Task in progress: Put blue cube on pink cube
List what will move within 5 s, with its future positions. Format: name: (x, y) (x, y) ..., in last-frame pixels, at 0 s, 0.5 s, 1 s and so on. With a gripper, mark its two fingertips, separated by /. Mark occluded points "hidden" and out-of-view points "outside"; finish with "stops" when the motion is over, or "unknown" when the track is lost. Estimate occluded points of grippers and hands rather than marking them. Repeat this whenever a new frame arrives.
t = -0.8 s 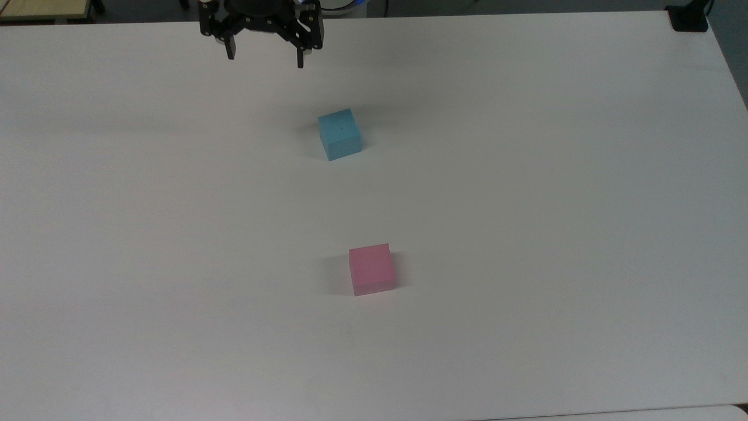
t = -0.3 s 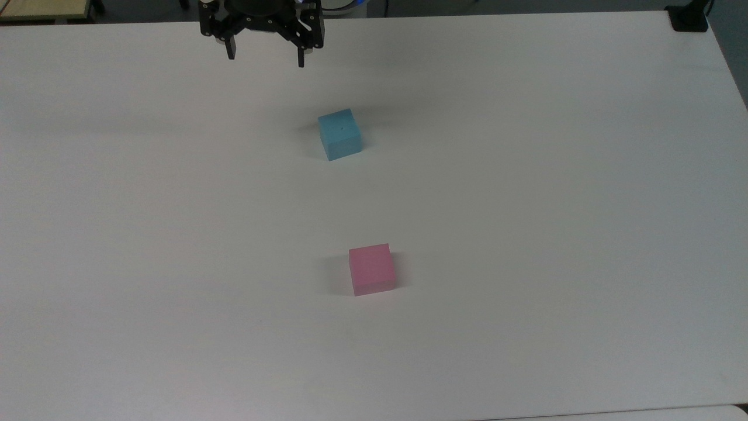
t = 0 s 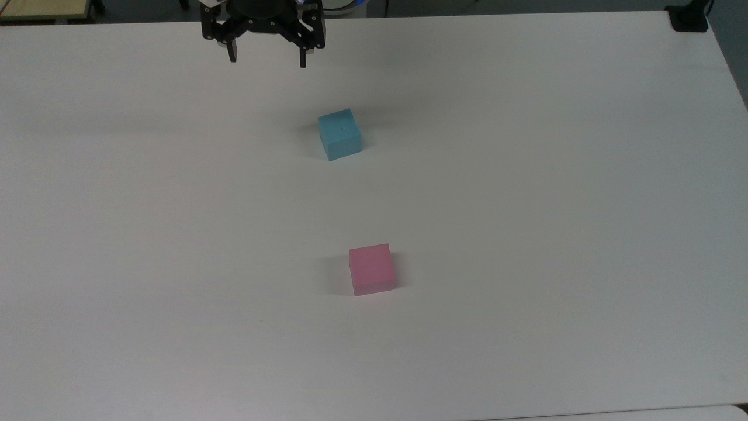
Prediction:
blue cube: (340, 134) (340, 134) (340, 134) (343, 133) (346, 137) (350, 174) (366, 233) (378, 244) (376, 247) stops
black two-finger gripper: (234, 61)/(304, 67) (300, 111)/(359, 103) (313, 126)/(360, 116) (323, 133)/(363, 123) (325, 135)/(366, 127) (328, 169)/(373, 166) (343, 225)/(389, 227) (356, 235)/(401, 237) (352, 237)/(401, 241) (340, 215)/(404, 222) (305, 74)/(375, 80)

